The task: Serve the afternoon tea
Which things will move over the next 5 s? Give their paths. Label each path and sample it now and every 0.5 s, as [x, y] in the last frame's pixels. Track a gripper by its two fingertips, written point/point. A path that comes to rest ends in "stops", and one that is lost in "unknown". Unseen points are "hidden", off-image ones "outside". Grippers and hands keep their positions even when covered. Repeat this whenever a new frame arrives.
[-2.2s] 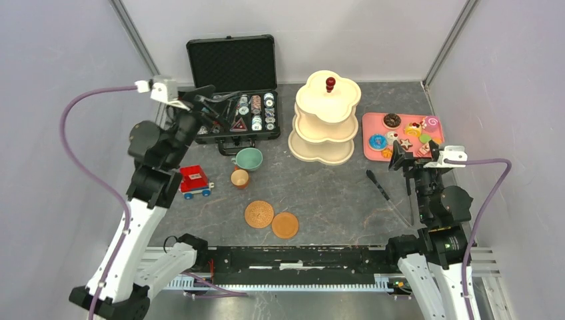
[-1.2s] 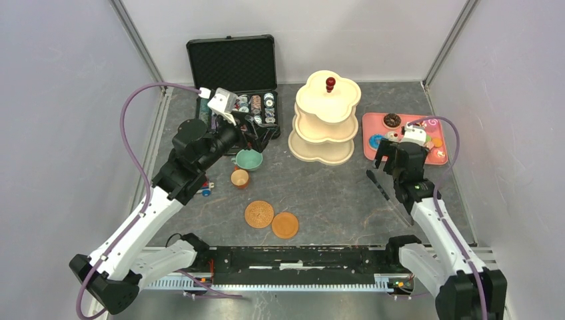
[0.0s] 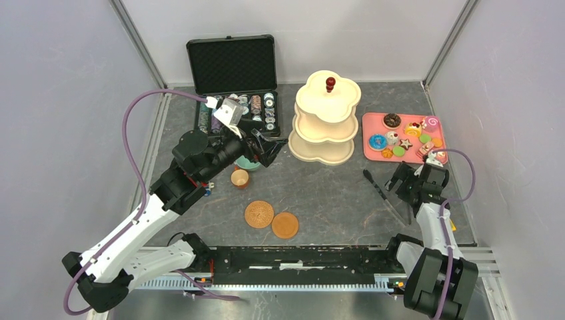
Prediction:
black-tipped metal tongs: [395, 197] [377, 197] [358, 195] [340, 192] [340, 192] [343, 191] [352, 182] [367, 170] [384, 162] stops
robot's right gripper: [386, 184]/[406, 195] [366, 191]/[385, 199] [348, 199]/[370, 202] [334, 204]/[359, 199] [335, 203]/[359, 199] [338, 199]/[357, 198] [342, 199]/[358, 198] [363, 177]/[380, 178] [375, 165]/[392, 165] stops

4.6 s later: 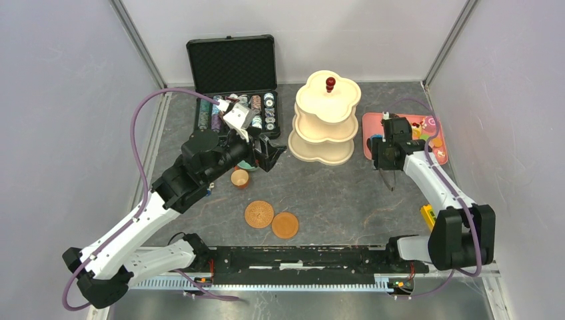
black-tipped metal tongs: [384, 162] [383, 160] [383, 159] [385, 158] [385, 156] [374, 156] [364, 156] [357, 154] [355, 154] [362, 158] [382, 159]
robot's left gripper: [262, 130]/[285, 145] [263, 131]/[286, 147] [264, 132]/[287, 147] [265, 132]/[288, 147] [265, 132]/[288, 147] [267, 133]/[290, 148] [271, 135]/[293, 150] stops
robot's right gripper: [377, 167]/[394, 167] [376, 165]/[393, 165] [377, 163]/[393, 163] [379, 162]/[392, 161] [379, 160]/[391, 160] [363, 157]/[374, 156] [353, 155]/[363, 153] [348, 152]/[358, 150] [345, 151]/[358, 148] [353, 154]/[366, 152] [374, 169]/[389, 168]

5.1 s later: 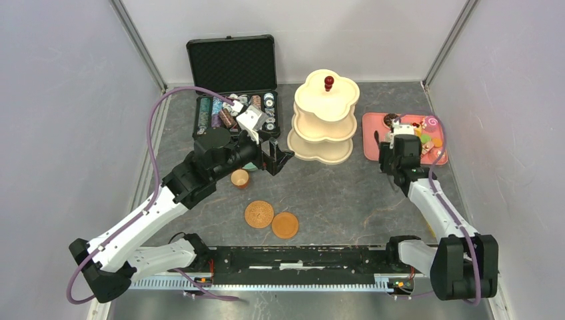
black-tipped metal tongs: [388, 159] [397, 135] [396, 136] [396, 136] [397, 134] [394, 135] [362, 167] [323, 169] [310, 158] stops
chocolate donut: [392, 120] [392, 120] [392, 120] [390, 120] [391, 115] [388, 115] [350, 146] [311, 152] hidden hidden hidden
robot's right gripper: [383, 163]/[398, 164] [392, 136]/[408, 138] [391, 139]/[407, 140] [390, 138]/[406, 139] [390, 138]/[403, 139] [393, 133]/[406, 135] [362, 173]/[373, 171] [322, 183]/[332, 179] [306, 162]/[317, 159] [305, 156]/[316, 155] [304, 154]/[318, 153]

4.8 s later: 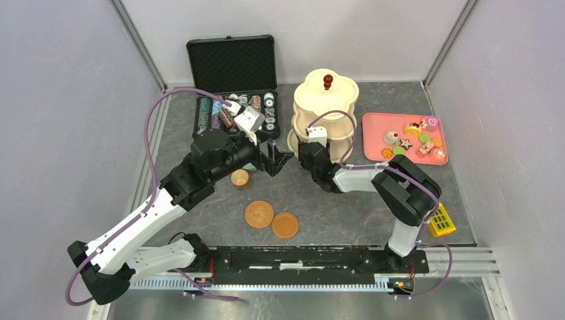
black-tipped metal tongs: [308, 154] [312, 159] [327, 166] [368, 167] [410, 161] [416, 164] [417, 164] [415, 161] [413, 156] [386, 153] [365, 156]
pink cake slice: [426, 149] [426, 149] [426, 149] [426, 149] hidden hidden hidden hidden [420, 130] [379, 134] hidden
robot's right gripper: [304, 155]/[318, 153] [304, 157]/[319, 155] [320, 177]/[332, 174] [365, 176]/[377, 176] [410, 161]/[422, 164] [413, 168]/[423, 172] [412, 168]/[421, 172] [415, 164]/[424, 167] [408, 158]/[417, 160] [381, 156]/[388, 157] [356, 163]/[362, 164]

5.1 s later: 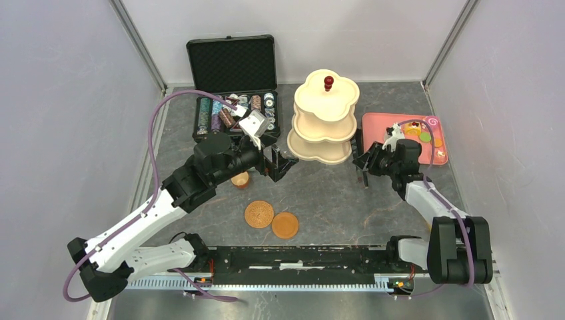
black-tipped metal tongs: [361, 157] [356, 156] [352, 149] [348, 148] [351, 156] [368, 157] [385, 157] [403, 157] [414, 143] stops
robot's right gripper: [354, 161]/[360, 162] [351, 159]/[355, 161] [348, 150]/[353, 152] [342, 150]/[347, 152] [346, 156]/[351, 158] [350, 156]/[358, 159] [361, 154]/[369, 156] [396, 160]/[408, 163] [410, 147]/[422, 150] stops

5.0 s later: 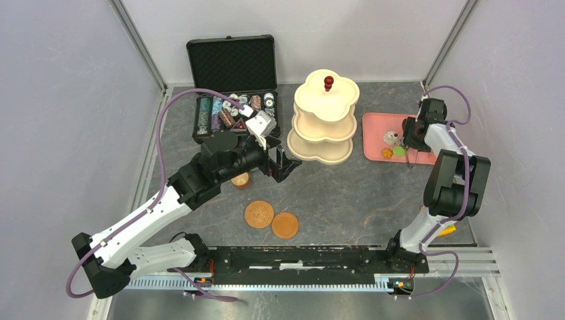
black-tipped metal tongs: [411, 144] [413, 140] [384, 156] [352, 174] [326, 165] [317, 161] [313, 161] [318, 164] [340, 175] [390, 157] [400, 149]
yellow cake: hidden hidden [372, 140] [345, 155] [318, 149] [309, 146] [303, 145] stops
robot's right gripper: [406, 147]/[419, 150] [408, 145]/[418, 148] [386, 155]/[396, 157] [349, 185]/[357, 184] [321, 176]/[330, 174] [315, 171]/[323, 169] [309, 170]/[320, 167] [314, 172]/[326, 168] [337, 185]/[348, 181] [386, 162]/[399, 162] [394, 153]/[409, 154]

